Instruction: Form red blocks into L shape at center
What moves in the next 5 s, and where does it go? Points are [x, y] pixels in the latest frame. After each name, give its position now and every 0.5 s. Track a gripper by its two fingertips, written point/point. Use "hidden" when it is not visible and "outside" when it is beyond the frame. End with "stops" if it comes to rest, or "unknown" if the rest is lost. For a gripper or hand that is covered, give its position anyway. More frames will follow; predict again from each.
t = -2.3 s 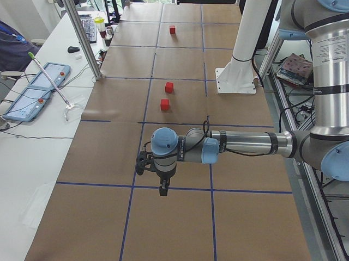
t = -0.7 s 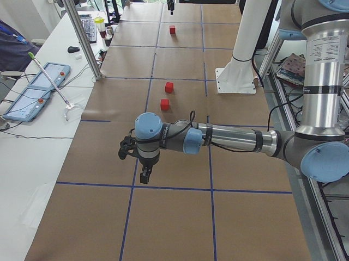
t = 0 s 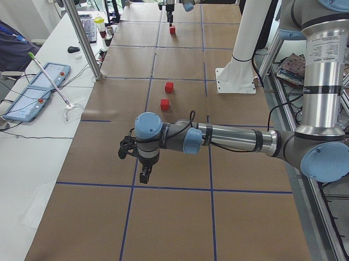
red block: [172, 30] [172, 29] [172, 29] [171, 32] [169, 42] [172, 52] [177, 63] [182, 74] [183, 75] stops
robot's right gripper: [171, 28]/[169, 24] [173, 32]/[171, 27] [173, 33]/[172, 30] [171, 32]/[169, 29] [168, 43]/[168, 40] [174, 61]/[174, 58] [179, 75]/[179, 70] [183, 78]/[183, 74] [184, 79]/[185, 75] stops

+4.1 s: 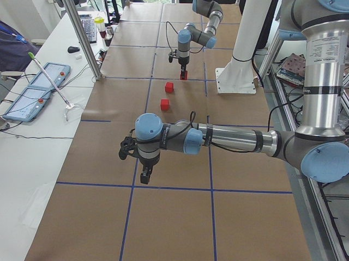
robot's left gripper: [147, 180]/[153, 162] [147, 180]/[153, 162] [147, 180]/[153, 162] [147, 180]/[153, 162] [144, 175]/[151, 157] [141, 157]/[151, 141] [143, 129]/[151, 115] [150, 106]/[156, 95] [162, 93]/[167, 83] [167, 89]/[170, 79] [168, 89]/[171, 80]
robot's right gripper: [185, 80]/[185, 75] [186, 80]/[186, 76] [186, 81]/[186, 75] [185, 80]/[186, 73] [177, 70]/[177, 64] [161, 52]/[161, 45] [158, 32]/[156, 26] [166, 16]/[162, 11] [177, 6]/[174, 2] [180, 4]/[177, 0] [180, 4]/[177, 0]

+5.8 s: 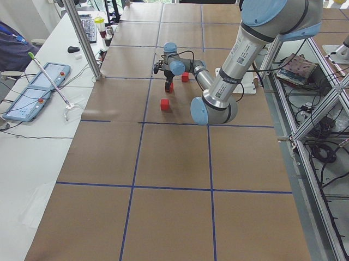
red block: [169, 87] [169, 87] [170, 81] [173, 78] [175, 76] [176, 76] [177, 77] [179, 76] stops
robot's left gripper: [168, 92]/[171, 83] [169, 92]/[171, 85] [171, 84]/[172, 79] [175, 79]/[175, 74] [176, 79]/[176, 74] [177, 80]/[177, 75] [178, 80]/[178, 75] [180, 79]/[180, 75] stops

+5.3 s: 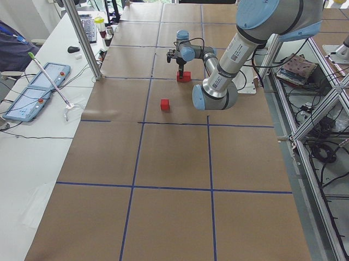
red block: [165, 104] [165, 104] [165, 104] [165, 104] [165, 104] [165, 104] [165, 104] [166, 100] [167, 93] [171, 88] [175, 84]
robot's left gripper: [181, 79]/[181, 73] [176, 76]/[177, 67] [170, 87]/[170, 78] [164, 97]/[166, 88] [162, 104]/[163, 95] [161, 107]/[163, 98] [161, 109]/[163, 101] [162, 108]/[163, 102] [165, 99]/[164, 94] [169, 90]/[163, 85] [177, 88]/[170, 86]

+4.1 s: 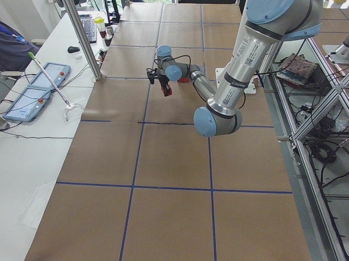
red block: [167, 91] [172, 87] [176, 83] [178, 82] stops
robot's left gripper: [166, 96]/[163, 90] [171, 89]/[165, 86] [179, 87]/[172, 85] [185, 84]/[178, 82] stops

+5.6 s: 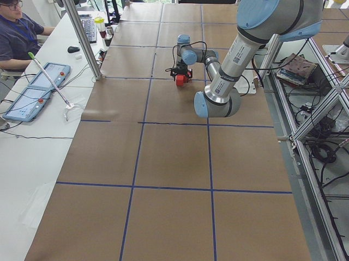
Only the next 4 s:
robot's left gripper: [187, 82]/[175, 81] [188, 77]/[176, 74] [184, 88]/[176, 80] [176, 108]/[175, 98] [168, 133]/[171, 121] [164, 176]/[169, 159] [173, 198]/[176, 178] stops

